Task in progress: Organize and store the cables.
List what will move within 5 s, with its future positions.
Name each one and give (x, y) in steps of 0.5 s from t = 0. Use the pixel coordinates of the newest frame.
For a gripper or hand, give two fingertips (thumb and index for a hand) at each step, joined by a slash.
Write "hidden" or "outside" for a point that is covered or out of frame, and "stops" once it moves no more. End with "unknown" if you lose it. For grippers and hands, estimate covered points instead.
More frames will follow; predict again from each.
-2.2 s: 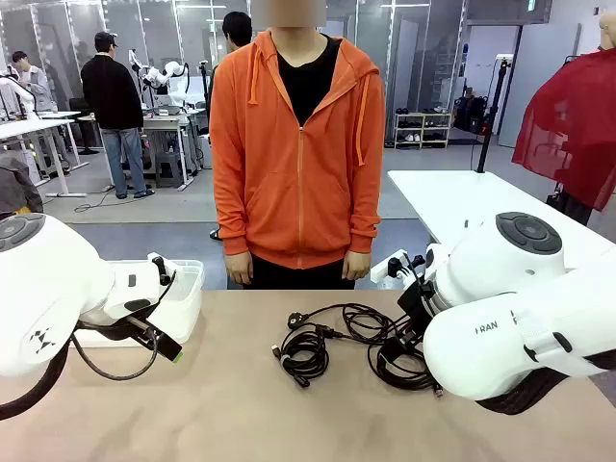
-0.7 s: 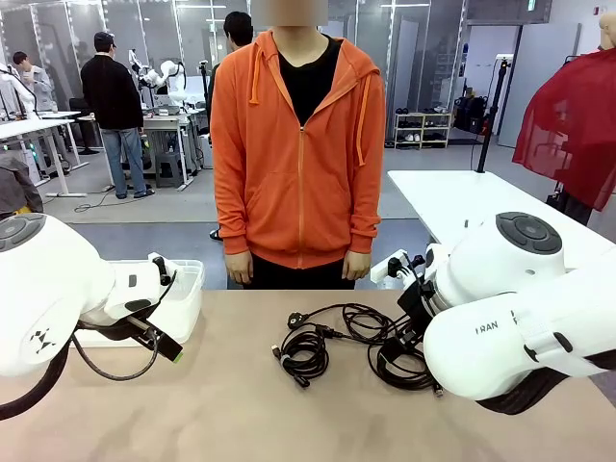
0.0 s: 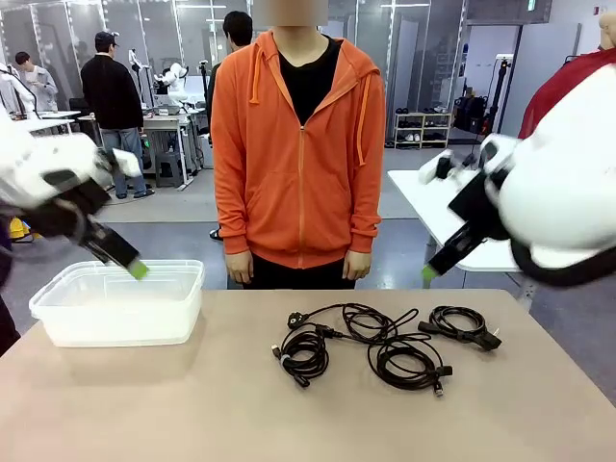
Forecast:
black power cord with round plug: (348, 323) (348, 323) (348, 323) (348, 323) (348, 323) (348, 323) (348, 323) (348, 322) (326, 295) (333, 262) (348, 231)
hand on the left: (251, 276)/(247, 283) (251, 276)/(247, 283) (251, 276)/(247, 282) (254, 274)/(250, 281) (272, 267)/(269, 276) (290, 261)/(287, 271) (341, 265)/(339, 277) (369, 303)/(372, 311) (339, 272)/(341, 279) (341, 236)/(341, 244) (354, 204)/(352, 213)
hand on the right: (344, 275)/(349, 279) (344, 275)/(349, 279) (344, 275)/(349, 279) (345, 276)/(351, 280) (354, 278)/(360, 282) (363, 281)/(368, 284) (376, 278)/(382, 281) (381, 265)/(386, 269) (369, 270)/(374, 274) (365, 244)/(370, 251) (364, 209)/(369, 221)
robot's left gripper: (139, 269)/(110, 254) (46, 202)/(18, 190) outside outside stops
robot's right gripper: (459, 245)/(432, 270) (545, 184)/(520, 207) outside/(614, 209) outside stops

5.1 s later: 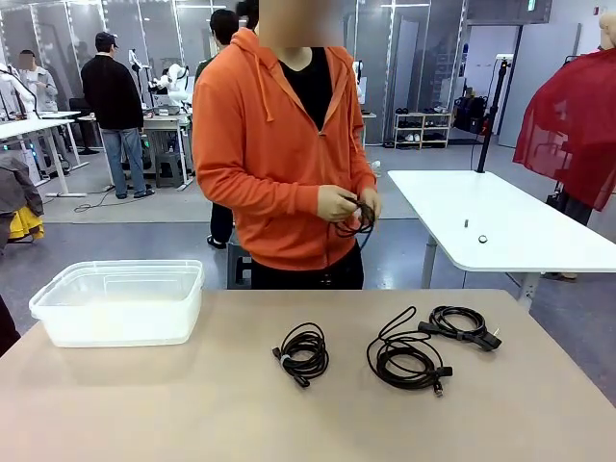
black power cord with round plug: (351, 224) (387, 213) (412, 201) (420, 191) (420, 182) (411, 180) (404, 181) (408, 181) (411, 178) (412, 176) (417, 175)
hand on the left: (356, 197)/(354, 207) (387, 192)/(383, 200) (407, 182)/(403, 192) (413, 176)/(411, 185) (413, 168)/(417, 176) (403, 182)/(413, 190) (396, 189)/(408, 201) (407, 172)/(416, 185) (411, 171)/(416, 180) (416, 172)/(418, 182) (427, 173)/(427, 184)
hand on the right: (364, 202)/(369, 215) (388, 186)/(393, 196) (414, 176)/(418, 185) (423, 169)/(428, 178) (420, 165)/(426, 174) (405, 164)/(412, 173) (395, 165)/(402, 173) (400, 167)/(409, 175) (405, 167)/(417, 177) (409, 167)/(420, 178) (416, 164)/(425, 174)
robot's right gripper: outside outside (561, 274)/(562, 303) (513, 285)/(514, 313) (487, 288)/(489, 316) (486, 288)/(488, 316) (474, 300)/(478, 328) (471, 311)/(474, 338) (465, 321)/(467, 346) (460, 336)/(460, 339) (459, 332)/(459, 335)

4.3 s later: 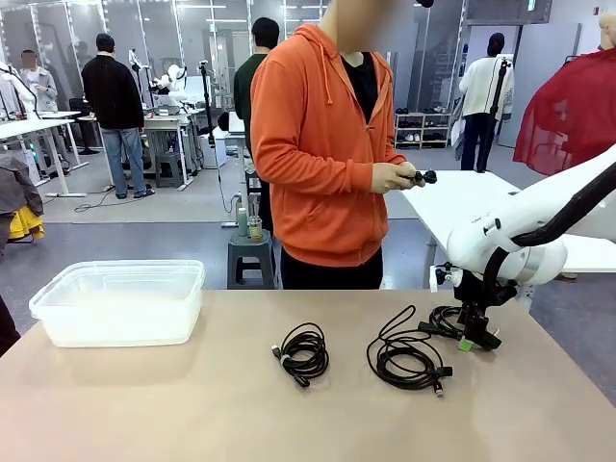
coiled black power cord with grey strap: (461, 326) (464, 323) (466, 320) (474, 308) (470, 291) (436, 279) (372, 288) (296, 309) (244, 353) (231, 375) (234, 382)
black power cord with round plug: (410, 177) (415, 176) (420, 174) (420, 170) (423, 166) hidden hidden hidden hidden hidden hidden
hand on the left: (412, 171)/(414, 181) (423, 172)/(424, 183) (434, 174)/(433, 185) (439, 173)/(436, 182) (444, 169)/(443, 176) outside outside (475, 218)/(484, 216) outside outside (410, 150)/(412, 159)
hand on the right: (406, 167)/(419, 180) (413, 165)/(423, 176) (420, 163)/(428, 172) (421, 160)/(427, 167) (424, 156)/(430, 163) outside outside outside outside outside outside
robot's right gripper: (462, 329)/(463, 347) (459, 330)/(459, 338) (460, 331)/(460, 335) (475, 316)/(476, 321) (476, 304)/(478, 308) (440, 285)/(443, 290) (374, 303)/(377, 308) (295, 325)/(298, 330) (239, 370)/(241, 376) (228, 393)/(229, 399) (230, 379)/(233, 404)

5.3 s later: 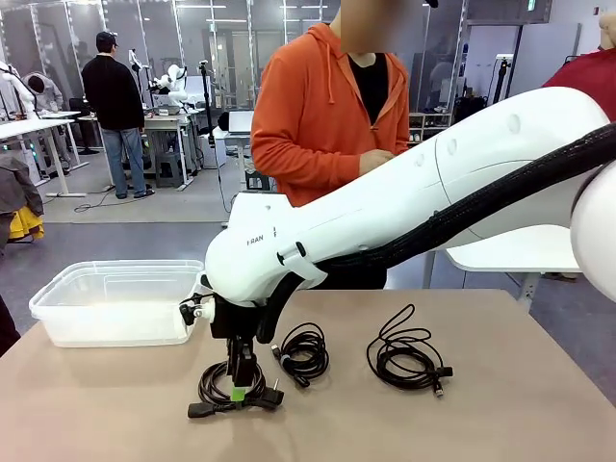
hand on the left: (394, 157)/(394, 166) outside outside outside outside (403, 174)/(399, 187) (405, 172)/(399, 185) (407, 170)/(399, 184) (409, 167)/(400, 180) (404, 168)/(400, 178) (401, 170)/(402, 178)
robot's left gripper: outside outside outside outside outside (34, 290)/(28, 255) (114, 357)/(123, 306) (149, 363)/(151, 317) (150, 365)/(153, 317) (180, 404)/(188, 355) (223, 412)/(226, 365)
robot's right gripper: (229, 374)/(232, 403) (258, 338)/(261, 368) (340, 273)/(341, 300) (438, 250)/(437, 274) (519, 267)/(515, 289) (546, 274)/(541, 295) (554, 285)/(549, 308) stops

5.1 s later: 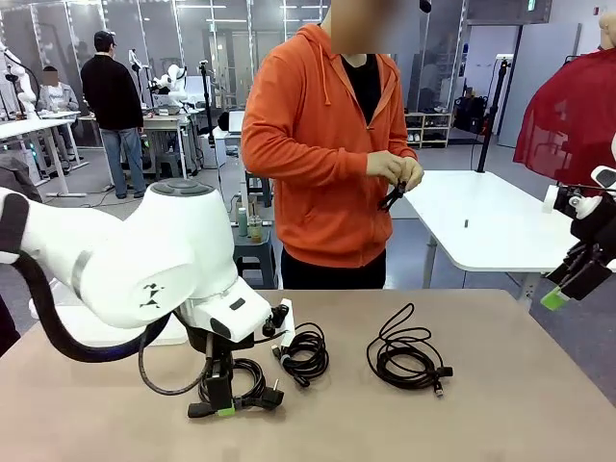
coiled black power cord with grey strap: (235, 389) (235, 389) (235, 389) (235, 389) (235, 389) (235, 389) (235, 389) (236, 390) (234, 380) (208, 316) (201, 302)
hand on the left: (401, 170)/(403, 178) (405, 170)/(404, 180) (405, 169)/(404, 179) (406, 167)/(406, 178) (410, 166)/(409, 176) (416, 169)/(412, 178) (411, 169)/(409, 178) (407, 172)/(405, 184) (400, 185)/(400, 196) (396, 191)/(395, 200) (399, 191)/(397, 201)
hand on the right: (405, 175)/(408, 187) (407, 172)/(407, 186) (405, 169)/(407, 182) (405, 167)/(408, 180) (408, 165)/(411, 179) (410, 163)/(413, 175) (403, 158)/(407, 168) (401, 161)/(406, 173) (398, 175)/(404, 191) (396, 180)/(399, 196) (402, 182)/(402, 195)
robot's left gripper: (227, 411)/(229, 365) (246, 414)/(245, 371) (254, 409)/(252, 368) (250, 413)/(247, 373) (242, 420)/(241, 380) (238, 425)/(237, 391) (242, 420)/(242, 396) (241, 412)/(241, 404) (238, 406)/(238, 400) (213, 328)/(212, 321) (208, 326)/(207, 319)

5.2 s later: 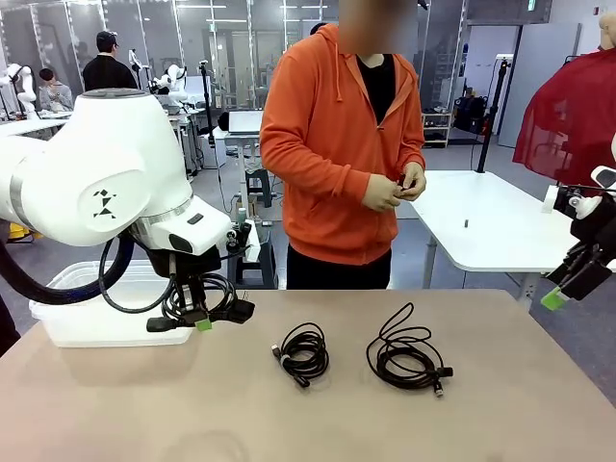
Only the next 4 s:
coiled black power cord with grey strap: (200, 303) (145, 272) (109, 257) (101, 267) (94, 277) (95, 288) (103, 301) (109, 308) (110, 309)
black power cord with round plug: (403, 186) (416, 196) (420, 214) (411, 244) (402, 273) (423, 307) (449, 333) (457, 339) (457, 339)
small curled cable tie: hidden hidden (422, 203) hidden hidden hidden (465, 325) (471, 333) (471, 333)
hand on the left: (401, 191)/(398, 202) (413, 195)/(409, 209) (416, 211)/(412, 224) (408, 242)/(404, 254) (399, 273)/(395, 283) (431, 302)/(439, 307) (460, 316)/(477, 315) (391, 291)/(396, 294) (321, 283)/(317, 292)
hand on the right: (405, 182)/(403, 194) (415, 190)/(425, 196) (418, 206)/(432, 208) (408, 233)/(419, 238) (399, 259)/(405, 267) (400, 254)/(406, 262) (396, 245)/(402, 252) (388, 254)/(393, 259) (391, 265)/(395, 269)
robot's left gripper: (206, 325)/(205, 318) (163, 289)/(160, 284) (118, 257)/(112, 255) (109, 269)/(102, 269) (112, 279)/(106, 280) (119, 286)/(112, 287) (122, 300)/(109, 301) (129, 298)/(97, 301) (129, 296)/(92, 301)

